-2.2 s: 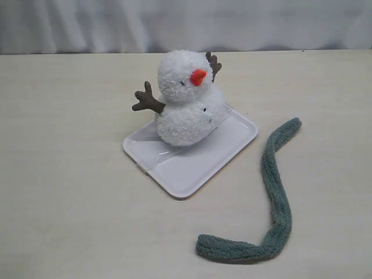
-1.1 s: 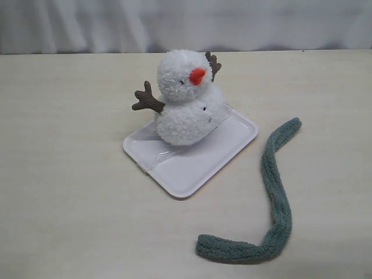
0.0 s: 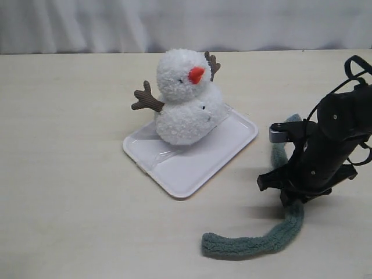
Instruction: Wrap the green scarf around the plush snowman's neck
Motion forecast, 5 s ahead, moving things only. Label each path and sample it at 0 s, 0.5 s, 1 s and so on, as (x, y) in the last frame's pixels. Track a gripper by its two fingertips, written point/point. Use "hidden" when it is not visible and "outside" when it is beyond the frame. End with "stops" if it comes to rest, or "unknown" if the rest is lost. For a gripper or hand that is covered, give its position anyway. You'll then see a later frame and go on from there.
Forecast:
green scarf: (279, 201) (280, 125) (273, 66) (239, 69) (205, 71) (204, 76) (200, 71) (186, 68) (179, 71) (189, 82) (184, 84)
robot's right gripper: (276, 206)/(296, 203) (276, 176)/(279, 175) (298, 0)/(302, 1) (186, 88)/(188, 85) (161, 26)/(159, 23) (172, 8)/(170, 4) (175, 26)/(174, 22) (174, 17)/(172, 14) (185, 29)/(184, 25) (175, 18)/(174, 15) (167, 35)/(166, 32)

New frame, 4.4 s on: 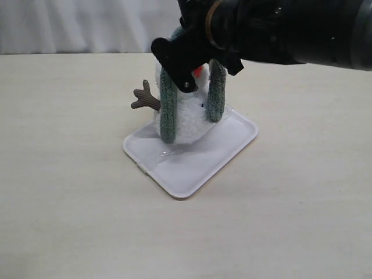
green scarf: (191, 81) (185, 83) (182, 84) (183, 85) (183, 85) (183, 85) (183, 85) (183, 85) (182, 86) (187, 86) (218, 77)
white plush snowman: (186, 101) (186, 100) (185, 99) (185, 99) (185, 98) (185, 98) (185, 98) (185, 98) (184, 99) (189, 97) (219, 85)
white rectangular tray: (191, 148) (191, 148) (191, 148) (191, 148) (191, 148) (191, 148) (191, 148) (191, 148) (190, 149) (194, 148) (217, 133)
robot's right gripper: (186, 24)/(184, 21) (163, 33)/(162, 30) (173, 36)/(172, 33) (183, 52)/(178, 17) (191, 42)/(204, 3) (240, 13)/outside (277, 89)/(298, 88) (252, 119)/(270, 117) (248, 129)/(257, 128) (258, 133)/(263, 134) (283, 143)/(288, 145)

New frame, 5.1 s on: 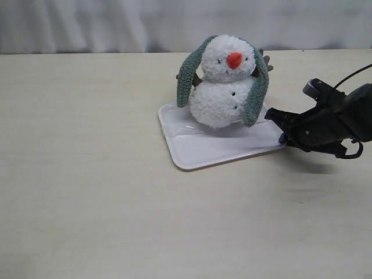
green scarf: (224, 76) (224, 76) (224, 76) (224, 76) (224, 76) (224, 76) (224, 76) (224, 76) (223, 76) (224, 79) (227, 84)
white plush snowman: (225, 82) (225, 82) (225, 82) (225, 82) (225, 82) (225, 82) (225, 82) (225, 82) (224, 83) (223, 88) (226, 94)
robot's left gripper: outside outside outside outside outside outside (155, 41)/(164, 49) (183, 34)/(199, 66) (192, 52)/(204, 82) (187, 64)/(194, 94) (166, 20)/(182, 40)
robot's right gripper: (284, 143)/(288, 146) (276, 138)/(296, 148) (282, 111)/(311, 120) (362, 22)/(370, 22) outside (346, 88)/(366, 88) (266, 21)/(288, 26) (257, 7)/(280, 11) (219, 24)/(241, 24) (218, 46)/(220, 46) (229, 62)/(230, 62)

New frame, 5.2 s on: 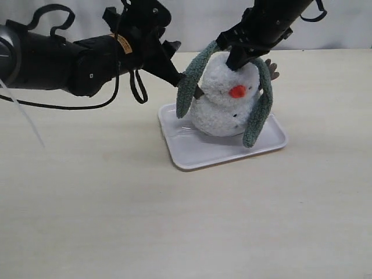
green scarf: (228, 86) (230, 91) (231, 93) (231, 93) (231, 93) (231, 93) (230, 95) (224, 100) (225, 102) (221, 104) (221, 105)
white plush snowman: (227, 96) (229, 99) (231, 102) stops
robot's left gripper: (165, 33)/(181, 48) (170, 42)/(188, 51) (112, 27)/(129, 31) (142, 69)/(151, 68) (222, 64)/(230, 76) (198, 45)/(211, 58) (207, 71)/(208, 72) (202, 87)/(202, 88) (205, 112)/(205, 112) (197, 87)/(213, 96) (192, 109)/(205, 118)
robot's right gripper: (229, 69)/(231, 69) (235, 75)/(237, 75) (237, 85)/(238, 84) stops

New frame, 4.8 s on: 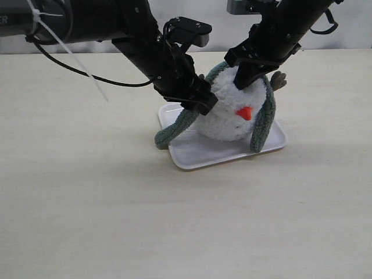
green scarf: (221, 105) (221, 106) (221, 106) (221, 106) (227, 109) (235, 114) (232, 110) stops
robot's left gripper: (189, 100)/(210, 113) (186, 118)/(199, 129) (202, 144)/(202, 144) (169, 114)/(181, 133) (181, 150)/(182, 151) (215, 156)/(220, 160) (197, 89)/(211, 115) (217, 54)/(230, 79) (255, 81)/(255, 81) (254, 91)/(254, 91) (254, 95)/(254, 95)
robot's right gripper: (237, 86)/(238, 86) (235, 86)/(237, 86) (235, 86)/(237, 86) (235, 86)/(237, 86) (235, 86)/(237, 86) (235, 86)/(237, 86) (226, 87)/(237, 84) (243, 58)/(257, 54) (277, 71)/(294, 65) (269, 119)/(286, 112) (273, 78)/(275, 77)

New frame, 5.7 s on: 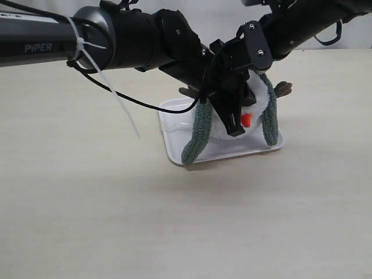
green scarf: (232, 110) (230, 111) (229, 110) (226, 108) (224, 106) (225, 106) (225, 106) (225, 110) (223, 108) (222, 105) (222, 105)
white plush snowman: (237, 103) (236, 104) (235, 103) (233, 99) (232, 96) (232, 96) (232, 95) (229, 92) (227, 89) stops
white rectangular tray: (220, 127) (219, 124) (218, 123) (217, 121) (216, 120) (216, 120) (214, 120) stops
robot's left gripper: (254, 104)/(254, 104) (253, 105)/(253, 105) (253, 102)/(254, 102) (254, 99)/(254, 99) (251, 92)/(251, 92) (251, 89)/(251, 89) (251, 94)/(251, 94) (250, 81)/(250, 81) (249, 82)/(249, 82) (195, 43)/(205, 65) (179, 91)/(190, 106)
robot's right gripper: (240, 65)/(242, 64) (245, 58)/(246, 58) (292, 74)/(309, 70) (255, 127)/(277, 117) (259, 138)/(261, 137) (261, 142)/(268, 139) (253, 132)/(264, 128) (260, 162)/(262, 162) (248, 151)/(251, 149) (245, 145)/(255, 141) (245, 145)/(255, 141)

